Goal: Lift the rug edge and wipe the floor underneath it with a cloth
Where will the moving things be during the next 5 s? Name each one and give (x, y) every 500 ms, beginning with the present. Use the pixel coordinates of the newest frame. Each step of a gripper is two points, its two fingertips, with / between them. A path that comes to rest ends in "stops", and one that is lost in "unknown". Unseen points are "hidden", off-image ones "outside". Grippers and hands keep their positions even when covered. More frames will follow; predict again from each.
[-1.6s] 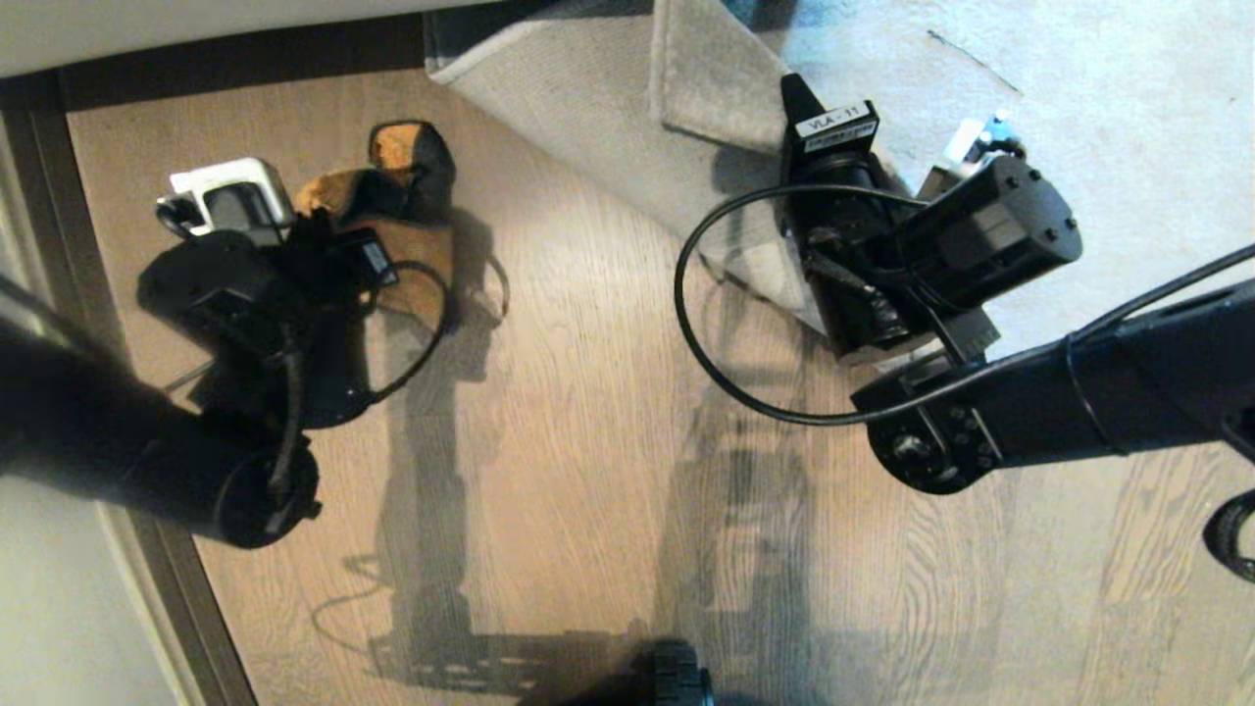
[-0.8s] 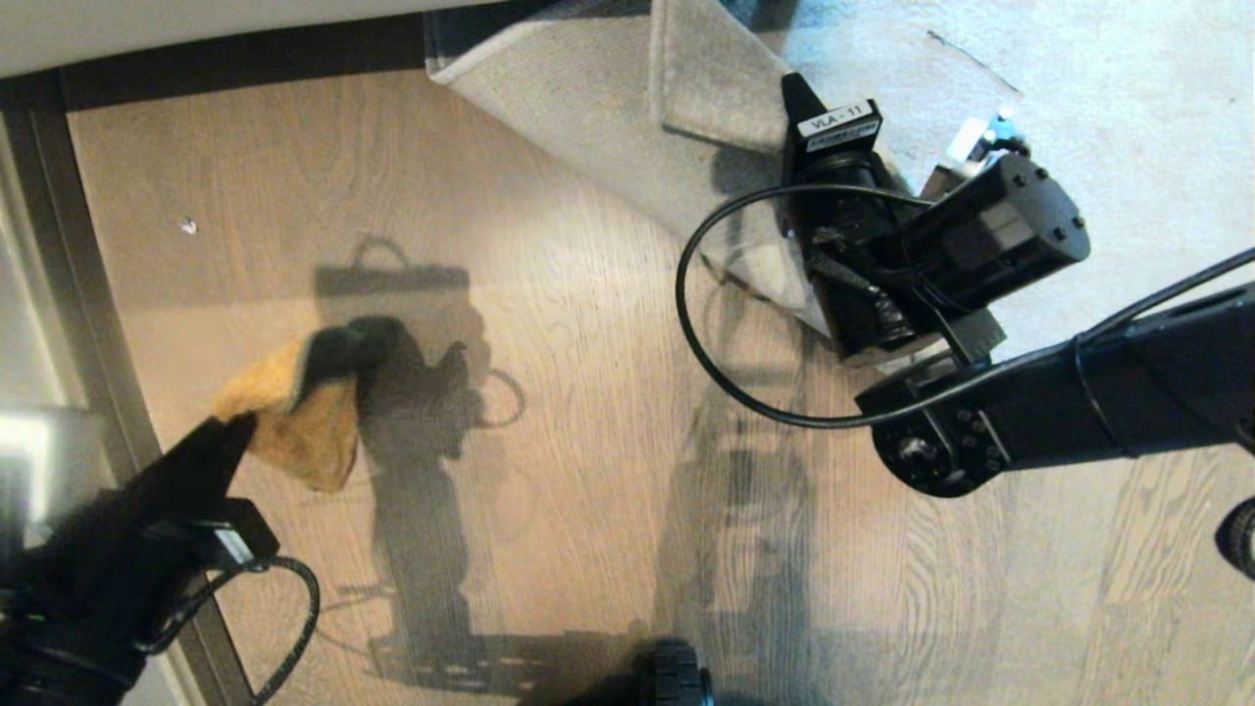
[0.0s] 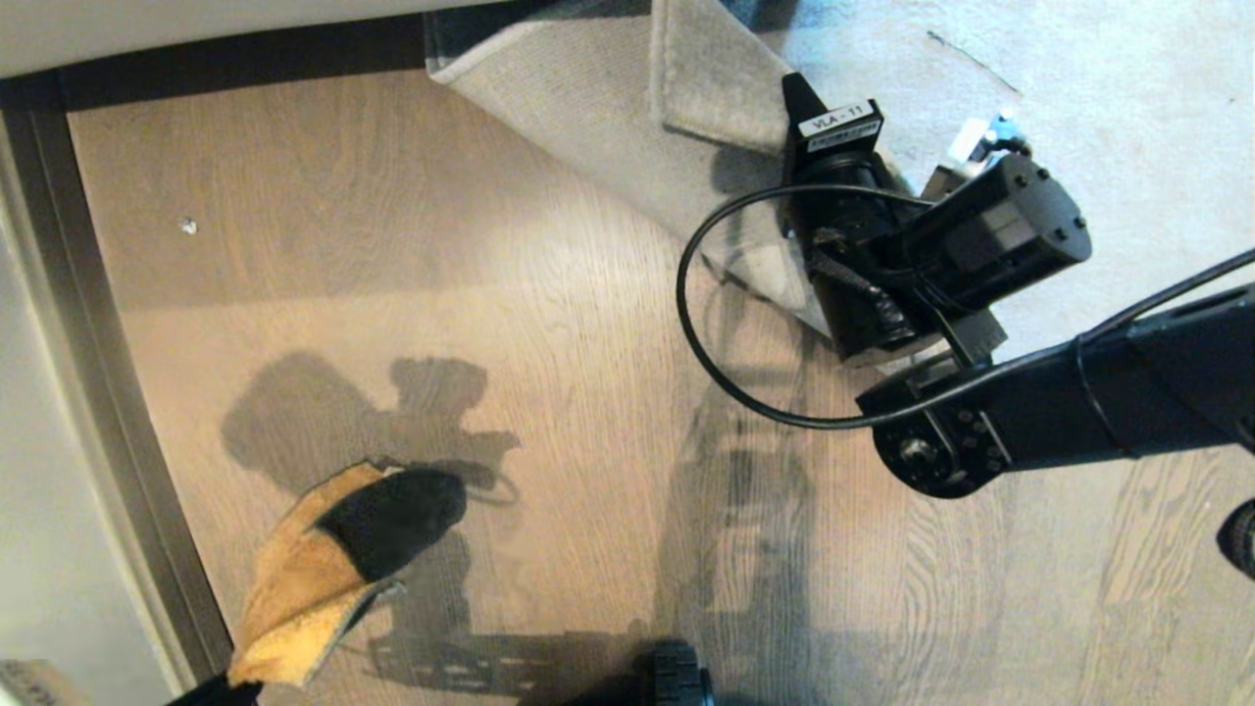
orange and dark grey cloth: (337, 563) (327, 591) (319, 617) (326, 625) (334, 632) (313, 636) (251, 630) (232, 625) stops
robot's left gripper: (258, 681)/(262, 683) outside outside outside outside outside outside outside outside stops
robot's right gripper: (768, 79)/(767, 97) (761, 83)/(760, 100) (741, 96)/(741, 114) (736, 99)/(736, 116) (736, 100)/(736, 118) (736, 102)/(736, 119) (736, 103)/(736, 120) (736, 105)/(736, 122) (739, 106)/(739, 123) (743, 123)/(744, 139) (740, 131)/(740, 148)

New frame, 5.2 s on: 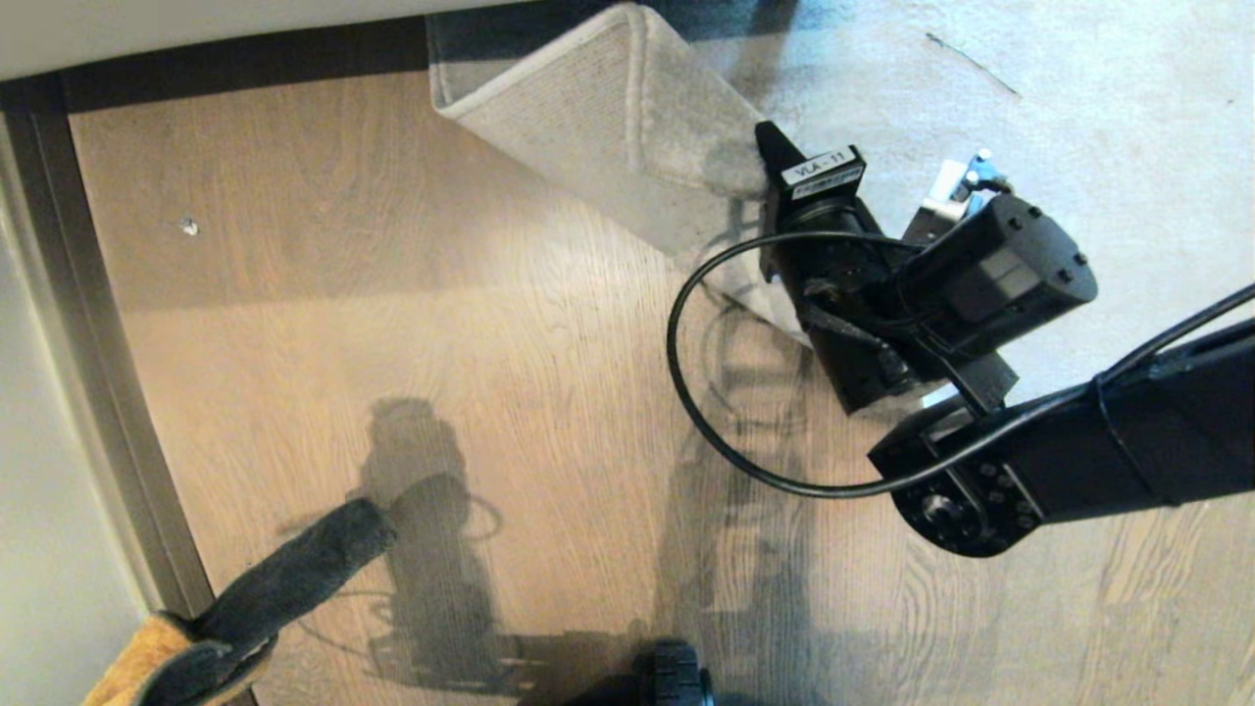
light grey mottled rug: (890, 192) (888, 194) (885, 197) (874, 203) (861, 209) (844, 217) stops
robot's right gripper: (739, 136)/(738, 153) (738, 148)/(736, 178) (741, 132)/(735, 204) (712, 146)/(696, 252) (681, 221)/(660, 338) (676, 263)/(650, 383) (639, 375)/(644, 417) (632, 399)/(633, 401) (648, 373)/(649, 374) (631, 406)/(631, 407) (643, 414)/(643, 415)

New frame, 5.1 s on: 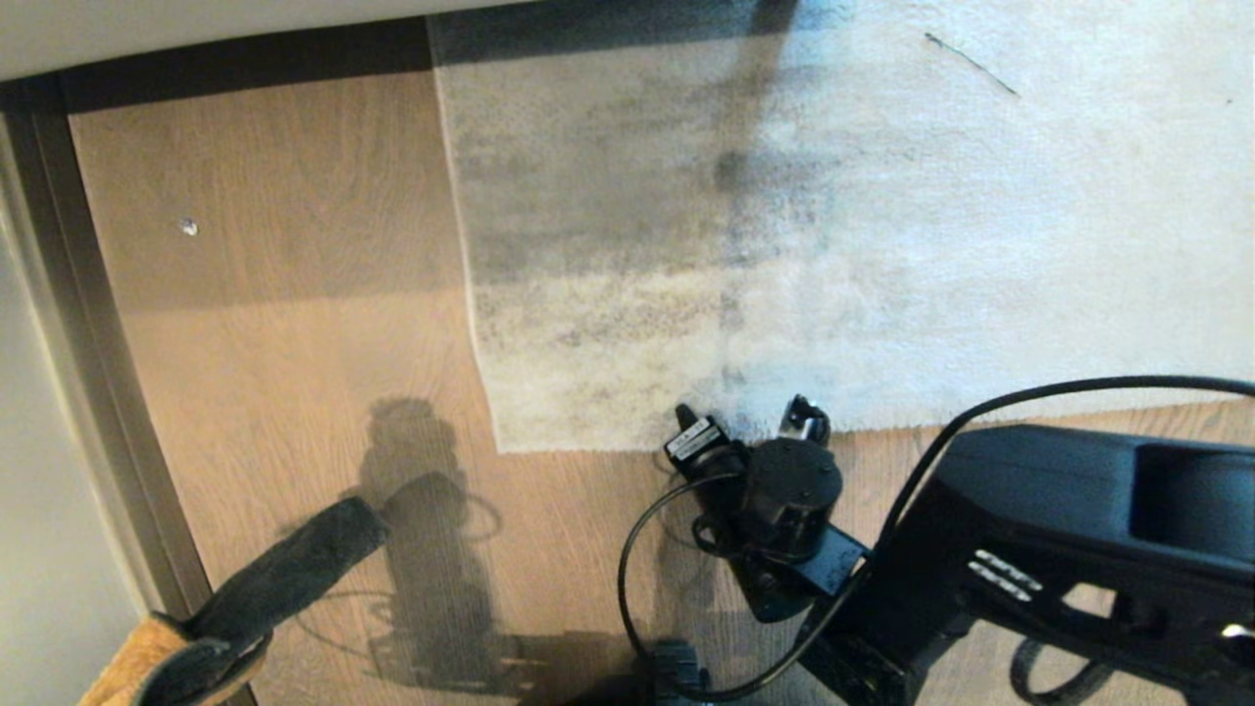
robot's right gripper: (659, 407)/(660, 408) (800, 368)/(801, 369) (1040, 442)/(1042, 442) (1179, 667)/(1182, 666) outside outside stops

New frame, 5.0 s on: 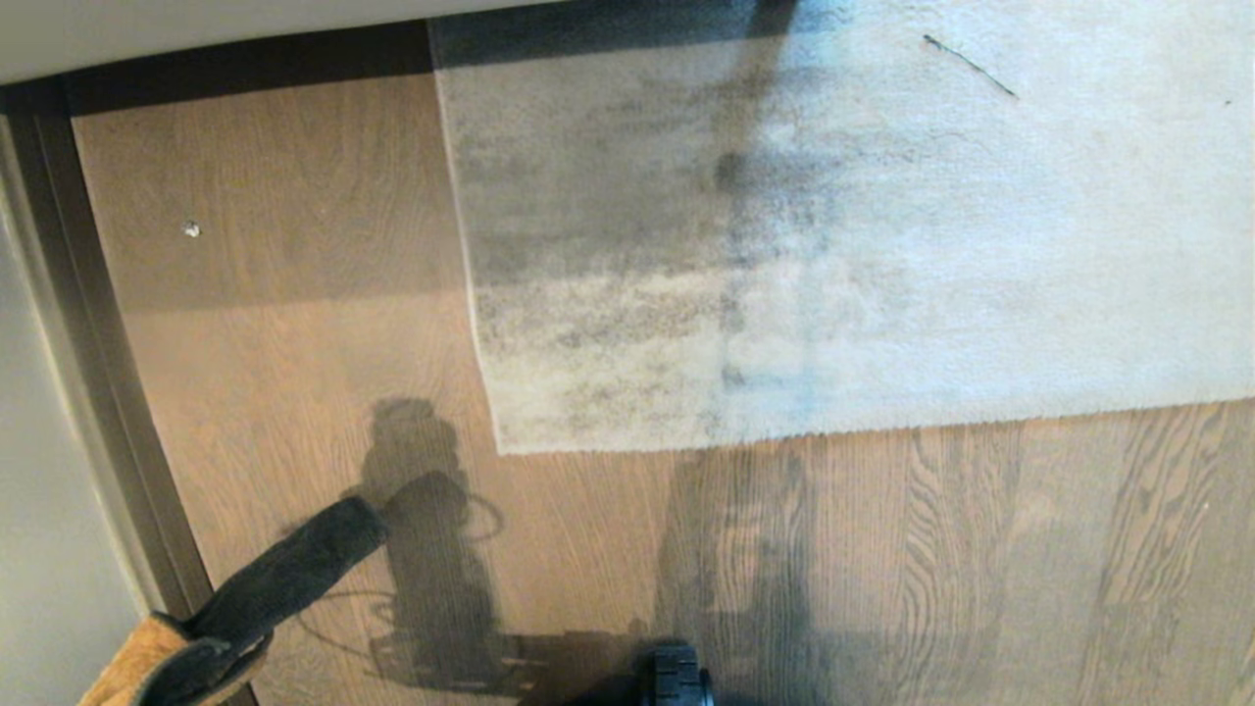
orange and dark grey cloth: (222, 620) (222, 620) (222, 620) (222, 620) (196, 608) (171, 520) (185, 461) (178, 421) (174, 424) (187, 460) (229, 499)
robot's left gripper: outside outside outside outside outside outside (57, 535)/(63, 535) (59, 479)/(64, 479) (44, 496)/(50, 495) (66, 545)/(71, 544) (118, 598)/(123, 597)

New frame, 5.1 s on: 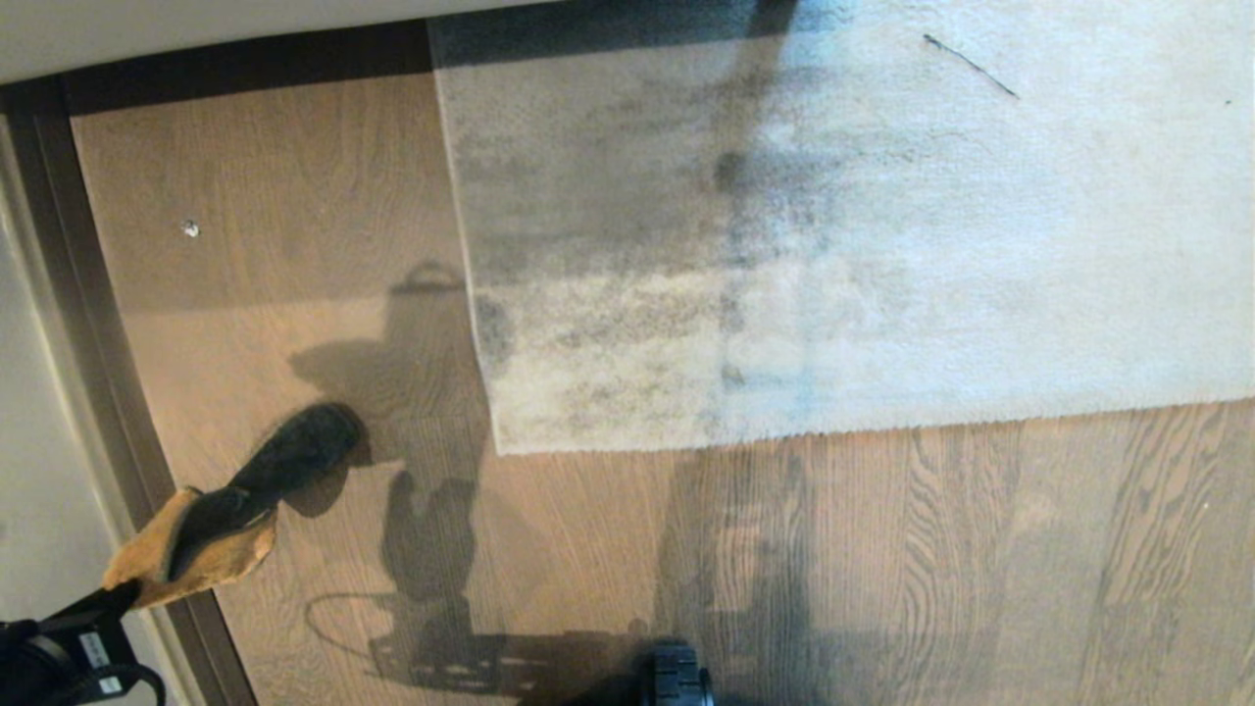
orange and dark grey cloth: (235, 504) (259, 496) (317, 464) stops
robot's left gripper: (122, 601)/(127, 600) (144, 598)/(148, 597) (116, 611)/(190, 594) (76, 662)/(202, 631) (62, 703)/(154, 680) outside outside outside outside stops

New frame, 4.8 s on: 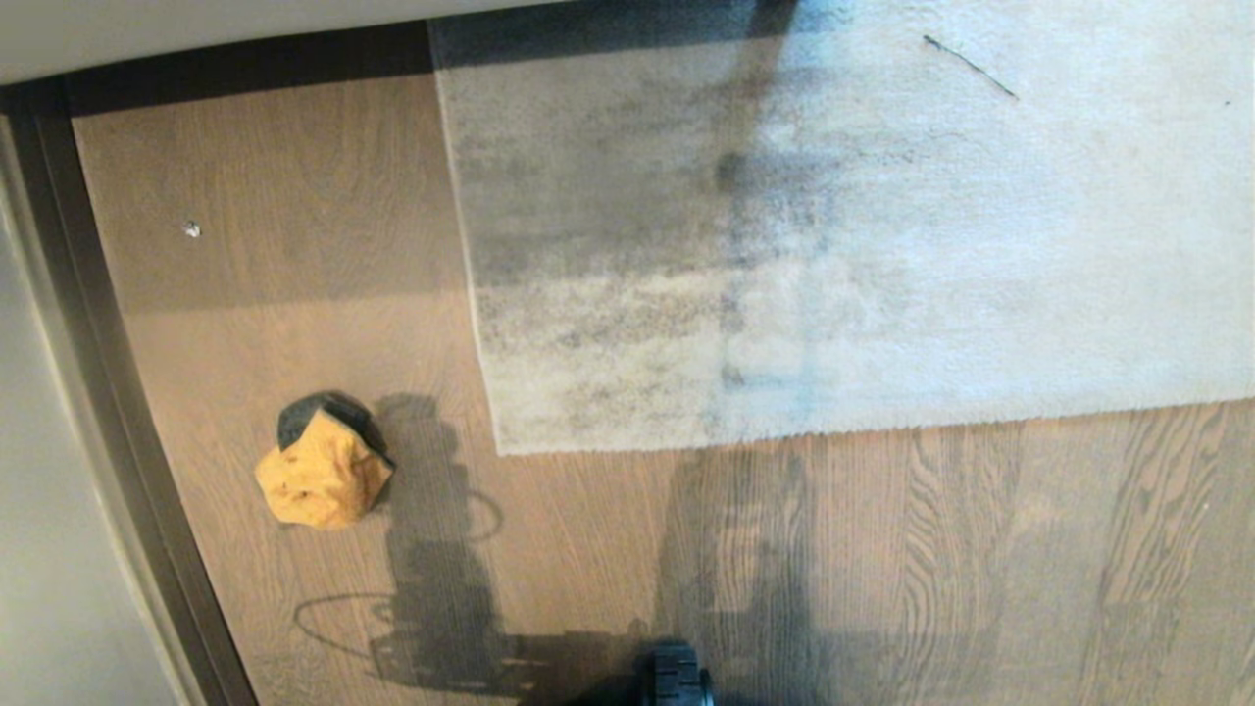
orange and dark grey cloth: (322, 463) (332, 470) (352, 485) (370, 502) (385, 520) (397, 542) (405, 564) (412, 587) (417, 611) (421, 636) (424, 661)
light grey mottled rug: (843, 218) (855, 228) (879, 249) (897, 270) (912, 290) (922, 309) (928, 327) (931, 344) (927, 365) (919, 389) (911, 412)

